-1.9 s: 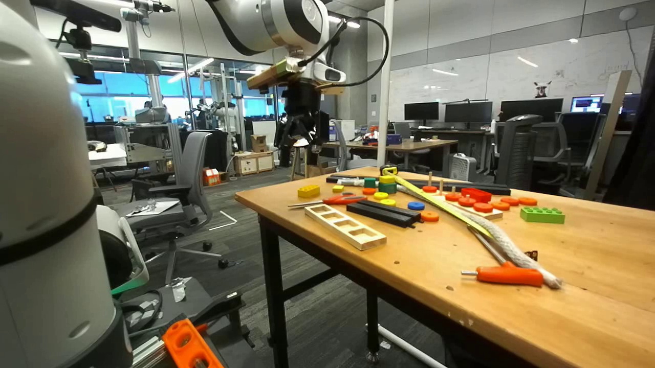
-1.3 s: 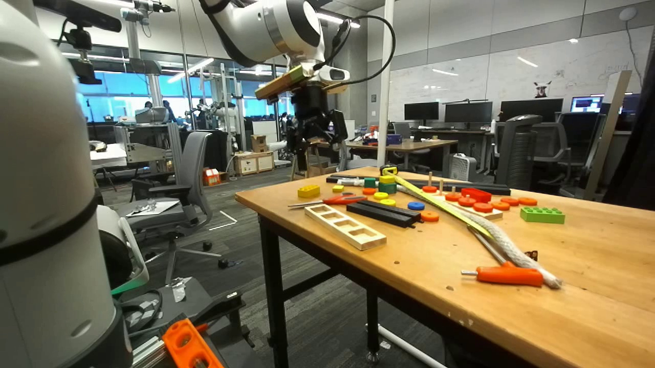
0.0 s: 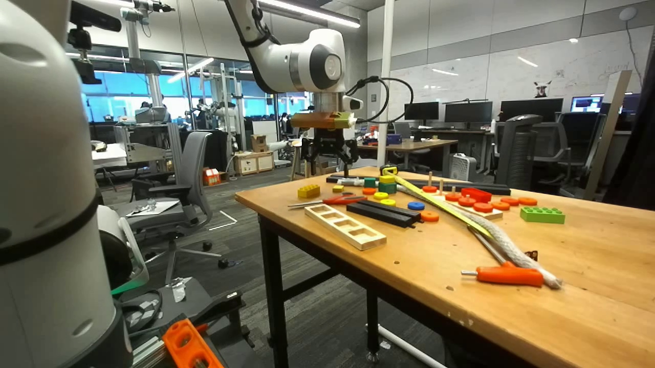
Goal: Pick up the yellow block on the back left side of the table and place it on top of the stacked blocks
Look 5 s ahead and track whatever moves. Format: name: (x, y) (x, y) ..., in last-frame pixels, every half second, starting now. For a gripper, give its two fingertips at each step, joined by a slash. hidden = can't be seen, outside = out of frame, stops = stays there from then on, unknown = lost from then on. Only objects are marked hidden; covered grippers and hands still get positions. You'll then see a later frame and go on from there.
small yellow block: (338, 189) (338, 189) (338, 189) (338, 189) (338, 189) (340, 189) (338, 188) (329, 180) (334, 166) (350, 164) (368, 165)
gripper: (345, 178)/(315, 176) (343, 182)/(314, 179) (346, 184)/(317, 181) (353, 189)/(325, 185) (354, 190)/(327, 186) (349, 190)/(337, 188) (346, 190)/(336, 188) (336, 182)/(326, 180) (341, 166)/(330, 166) (356, 160)/(345, 162) (375, 164)/(364, 166)

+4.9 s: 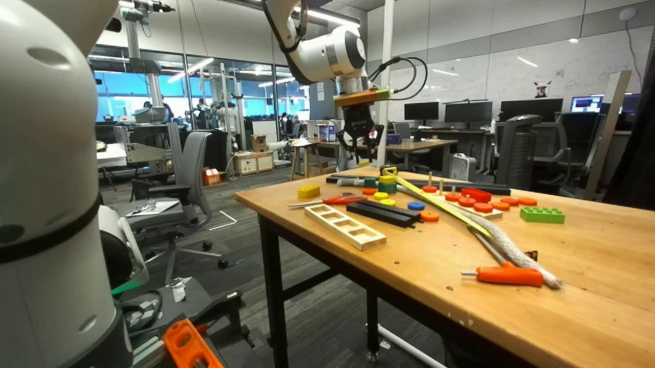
small yellow block: (363, 164) (381, 167) (386, 171) stops
gripper: (369, 163)/(358, 165) (387, 167)/(376, 169) (391, 169)/(381, 171) (395, 171)/(384, 173) (394, 172)/(383, 173) (391, 171)/(381, 171) (392, 172)/(381, 172) (396, 171)/(375, 171) (400, 164)/(370, 165) (397, 126)/(366, 131) (401, 91)/(368, 101)

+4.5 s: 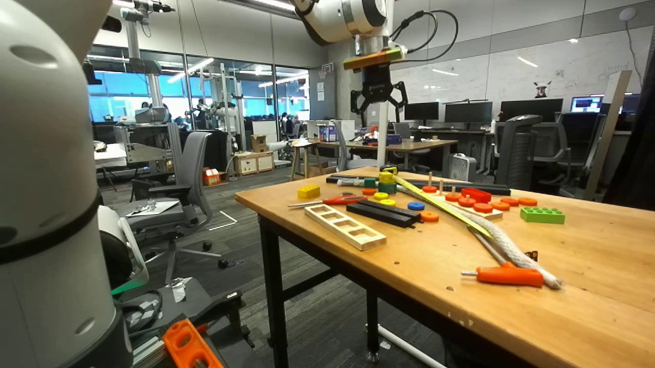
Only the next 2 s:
gripper: (397, 123)/(366, 128) (402, 89)/(369, 100) (392, 83)/(352, 92) (324, 63)/(281, 67) (323, 68)/(280, 72)

